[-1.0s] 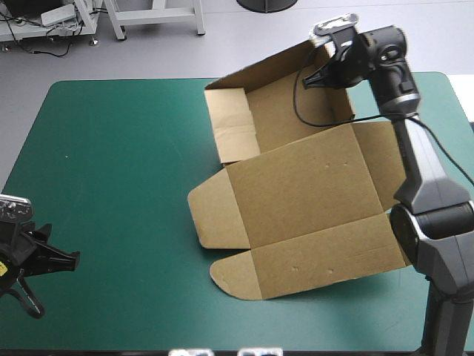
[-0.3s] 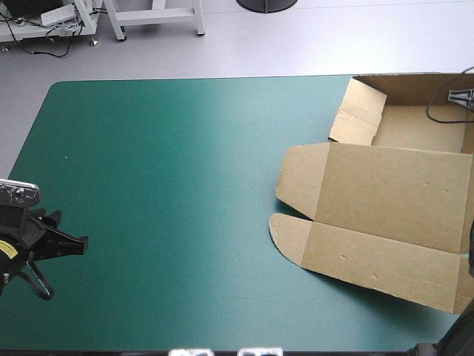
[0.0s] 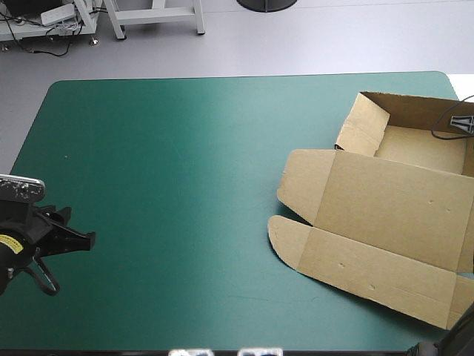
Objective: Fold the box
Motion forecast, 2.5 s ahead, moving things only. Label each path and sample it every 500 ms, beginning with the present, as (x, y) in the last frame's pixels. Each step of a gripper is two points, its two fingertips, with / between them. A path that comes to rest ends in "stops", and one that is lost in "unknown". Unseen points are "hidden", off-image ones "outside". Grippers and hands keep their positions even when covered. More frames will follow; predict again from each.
brown cardboard box: (393, 202) (381, 206) stops
left gripper: (53, 207)/(70, 209) (58, 206)/(74, 209) (57, 204)/(73, 206) (55, 200)/(70, 202) (54, 203)/(61, 204) (56, 242)/(61, 243)
right gripper: outside (459, 162)/(466, 163) outside outside outside (467, 237)/(472, 237)

